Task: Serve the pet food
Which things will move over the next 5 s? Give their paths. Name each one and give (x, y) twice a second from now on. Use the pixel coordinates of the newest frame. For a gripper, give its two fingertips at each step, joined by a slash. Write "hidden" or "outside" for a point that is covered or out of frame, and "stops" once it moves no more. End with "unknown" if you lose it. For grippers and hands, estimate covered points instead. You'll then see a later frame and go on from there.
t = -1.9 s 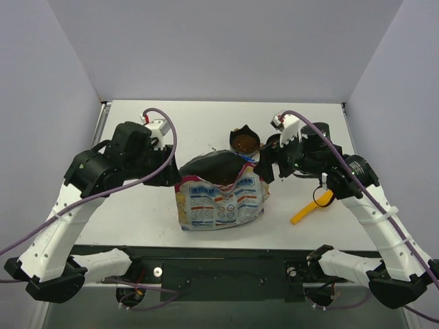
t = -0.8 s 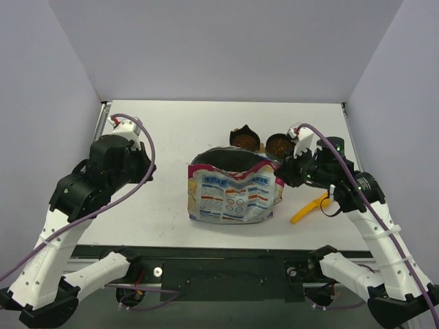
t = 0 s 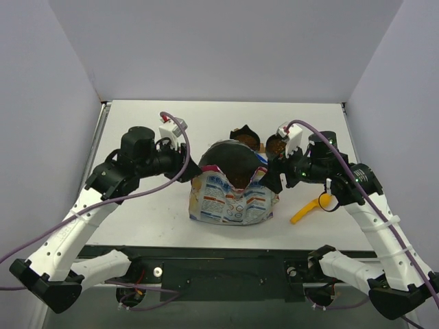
printed pet food bag: (233, 184) (233, 184) (233, 185) (233, 186) (234, 188) (234, 194) stops
robot's left gripper: (194, 167)/(203, 171) (189, 161)/(201, 169) (202, 167)/(205, 170) (192, 164)/(202, 172) (206, 164)/(211, 170) (194, 173)/(194, 173) (193, 174)/(193, 174) (193, 174)/(193, 174) (193, 173)/(193, 173) (180, 151)/(192, 163) (212, 159)/(220, 173)
robot's right gripper: (260, 180)/(272, 171) (263, 176)/(270, 171) (265, 174)/(268, 172) (273, 173)/(273, 173) (271, 173)/(271, 173) (281, 172)/(281, 172) (264, 180)/(282, 158) (226, 178)/(233, 153) (237, 188)/(240, 170) (241, 174)/(241, 174) (243, 175)/(243, 175)

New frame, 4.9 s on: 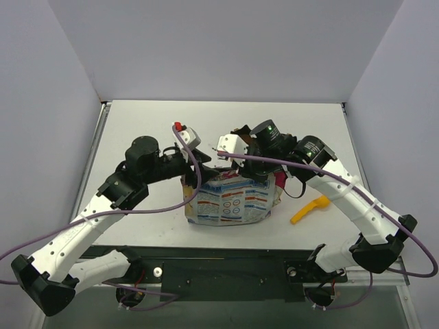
robot's left gripper: (211, 158)/(220, 172) (222, 174)/(227, 186) (222, 175)/(222, 175) (219, 174)/(220, 176) (214, 174)/(214, 174) (201, 170)/(206, 178) (204, 174)/(204, 174) (198, 169)/(205, 178) (203, 175)/(203, 175) (198, 171)/(198, 171) (197, 170)/(197, 170)
robot's right gripper: (243, 175)/(243, 175) (243, 177)/(243, 177) (242, 189)/(246, 175) (235, 176)/(235, 176) (238, 177)/(238, 177) (239, 177)/(239, 177) (227, 188)/(230, 175) (220, 177)/(220, 177) (218, 177)/(219, 170) (229, 168)/(229, 168) (249, 162)/(249, 162)

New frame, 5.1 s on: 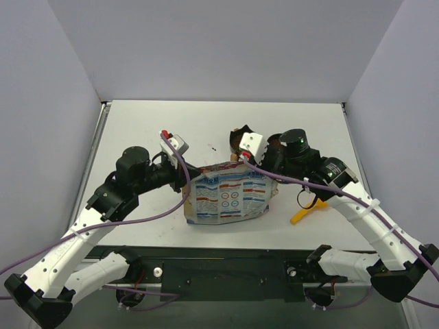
robot's left gripper: (198, 170)/(198, 170) (200, 173)/(200, 173) (192, 173)/(192, 173) (193, 175)/(193, 175) (214, 147)/(229, 168) (241, 150)/(255, 169) (236, 166)/(245, 182) (242, 179)/(243, 181) (235, 175)/(235, 175) stops
robot's right gripper: (254, 161)/(254, 161) (270, 164)/(270, 164) (284, 169)/(299, 162) (262, 167)/(271, 161) (265, 164)/(265, 164) (270, 166)/(270, 166) (271, 172)/(279, 167) (261, 179)/(273, 160) (254, 167)/(258, 152) (266, 171)/(266, 171) (248, 179)/(249, 166)

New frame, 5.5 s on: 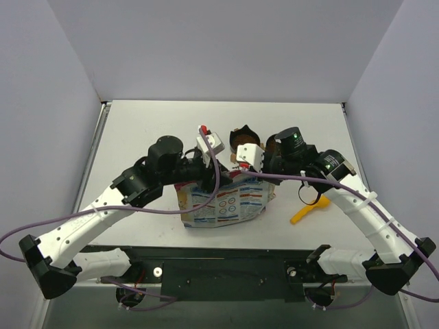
robot's left gripper: (227, 170)/(233, 180) (227, 176)/(228, 179) (226, 178)/(226, 178) (216, 170)/(222, 179) (216, 178)/(216, 178) (217, 180)/(217, 180) (209, 177)/(210, 179) (209, 178)/(209, 178) (207, 174)/(207, 174) stops
robot's right gripper: (254, 174)/(254, 174) (255, 174)/(255, 174) (238, 184)/(240, 169) (236, 175)/(236, 175) (231, 177)/(232, 171) (220, 179)/(220, 179) (223, 176)/(223, 176) (213, 177)/(214, 174) (225, 171)/(225, 171) (245, 164)/(245, 164) (268, 161)/(268, 161)

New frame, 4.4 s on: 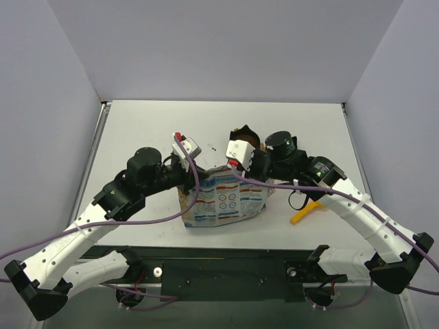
robot's left gripper: (207, 174)/(207, 174) (208, 174)/(208, 174) (207, 178)/(207, 178) (206, 179)/(207, 181) (198, 181)/(198, 181) (199, 184)/(199, 184) (193, 183)/(193, 183) (190, 183)/(190, 183) stops
robot's right gripper: (242, 165)/(242, 165) (266, 160)/(266, 160) (241, 181)/(246, 161) (221, 177)/(221, 177) (224, 176)/(224, 176) (209, 181)/(210, 173) (206, 179)/(206, 179) (195, 182)/(196, 179) (219, 172)/(219, 172) (251, 162)/(251, 162) (286, 155)/(287, 155)

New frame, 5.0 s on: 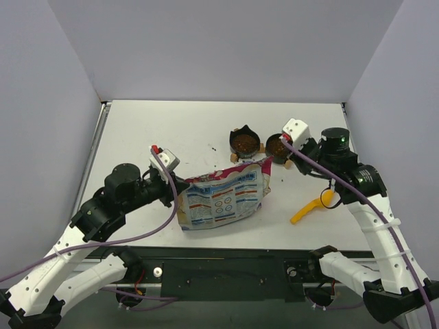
robot's left gripper: (188, 183)/(188, 183) (182, 179)/(189, 184) (174, 168)/(190, 181) (196, 160)/(210, 174) (206, 177)/(211, 184) (205, 179)/(205, 179) (203, 177)/(203, 178) (207, 167)/(213, 173) (208, 175)/(208, 175) (203, 174)/(204, 174) (214, 166)/(217, 169)
robot's right gripper: (287, 156)/(289, 154) (269, 165)/(290, 148) (274, 148)/(301, 141) (257, 158)/(278, 143) (221, 184)/(229, 161) (216, 190)/(219, 166) (222, 177)/(222, 177) (226, 172)/(226, 172) (229, 174)/(233, 165) (228, 168)/(228, 168) (229, 168)/(229, 168)

